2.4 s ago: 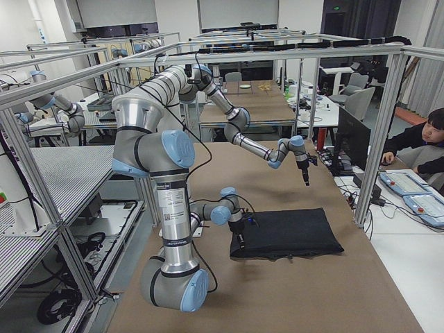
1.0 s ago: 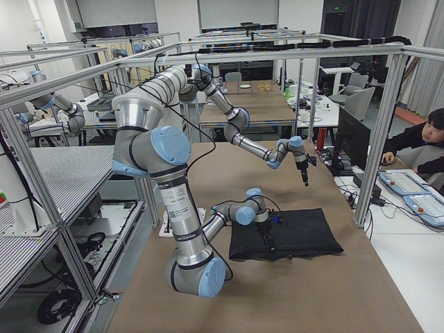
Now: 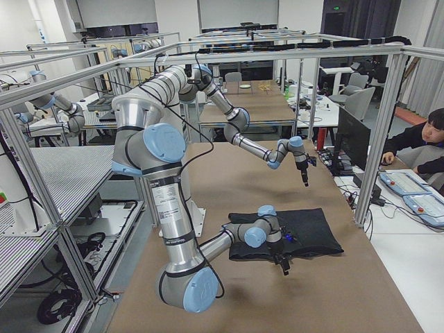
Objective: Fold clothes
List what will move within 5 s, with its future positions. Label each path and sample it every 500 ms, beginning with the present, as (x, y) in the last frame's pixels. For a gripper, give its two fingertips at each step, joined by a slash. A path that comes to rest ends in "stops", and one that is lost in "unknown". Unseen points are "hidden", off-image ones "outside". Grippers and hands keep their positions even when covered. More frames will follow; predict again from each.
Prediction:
left gripper: (287, 275)/(285, 268) (291, 265)/(289, 260) (296, 258)/(294, 253) (311, 266)/(309, 261) (318, 271)/(316, 264) (314, 269)/(314, 263) (293, 254)/(289, 250) (274, 241)/(268, 240) (263, 239)/(256, 238) (255, 241)/(248, 239) (256, 241)/(248, 239)
right gripper: (307, 187)/(306, 185) (307, 187)/(306, 185) (307, 187)/(305, 185) (306, 187)/(305, 185) (306, 187)/(305, 185) (305, 187)/(303, 185) (298, 190)/(299, 187) (278, 190)/(283, 189) (255, 196)/(261, 196) (237, 207)/(243, 205) (231, 209)/(237, 207)

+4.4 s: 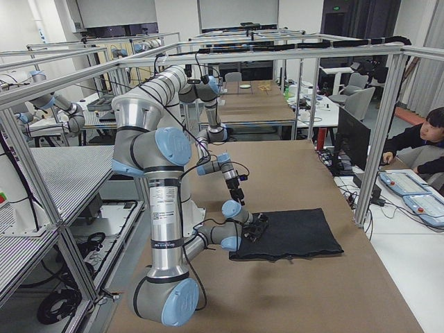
left gripper: (255, 241)/(248, 239) (256, 241)/(248, 239) (255, 243)/(248, 241) (252, 247)/(245, 245) (248, 252)/(243, 249) (245, 255)/(241, 252) (244, 253)/(241, 251) (243, 252)/(241, 250) (243, 248)/(241, 247) (244, 244)/(242, 242) (243, 237)/(241, 235)
right gripper: (239, 206)/(244, 205) (232, 209)/(238, 207) (228, 210)/(234, 208) (229, 211)/(234, 209) (229, 211)/(234, 210) (230, 212)/(234, 210) (231, 212)/(233, 211) (231, 212)/(233, 211) (232, 211)/(234, 210) (234, 208)/(235, 207) (235, 202)/(237, 202)

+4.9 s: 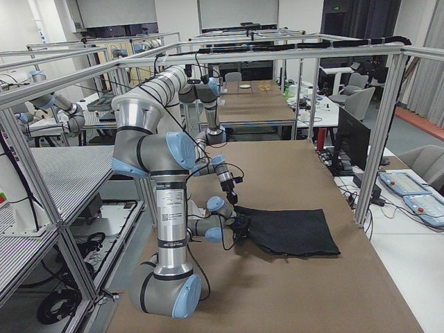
black T-shirt: (287, 232) (275, 231) (266, 230) (271, 231) (274, 233) (276, 235) (279, 237) (279, 237) (280, 238) stops
left gripper: (244, 240)/(242, 239) (238, 227)/(237, 225) (235, 214)/(234, 213) (255, 216)/(254, 214) (268, 223)/(265, 221) (281, 231)/(276, 229) (293, 238)/(286, 236) (277, 233)/(271, 232) (282, 238)/(276, 236) (300, 248)/(294, 246) (318, 257)/(312, 254)
right gripper: (234, 206)/(236, 205) (238, 192)/(240, 191) (244, 179)/(246, 178) (270, 181)/(272, 180) (282, 187)/(284, 186) (293, 193)/(297, 192) (304, 198)/(308, 198) stops

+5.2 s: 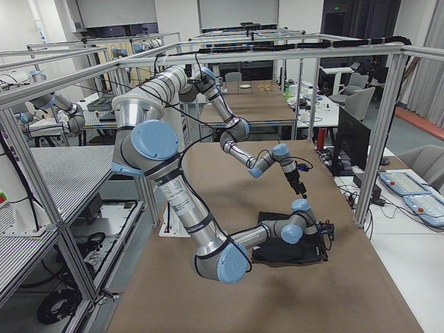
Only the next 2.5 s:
left gripper: (327, 261)/(321, 257) (331, 285)/(327, 281) (335, 309)/(333, 305) outside outside outside
right gripper: (302, 198)/(307, 198) (300, 189)/(303, 188) (297, 180)/(299, 179) (290, 164)/(292, 162) (281, 146)/(283, 145) (273, 128)/(275, 127)

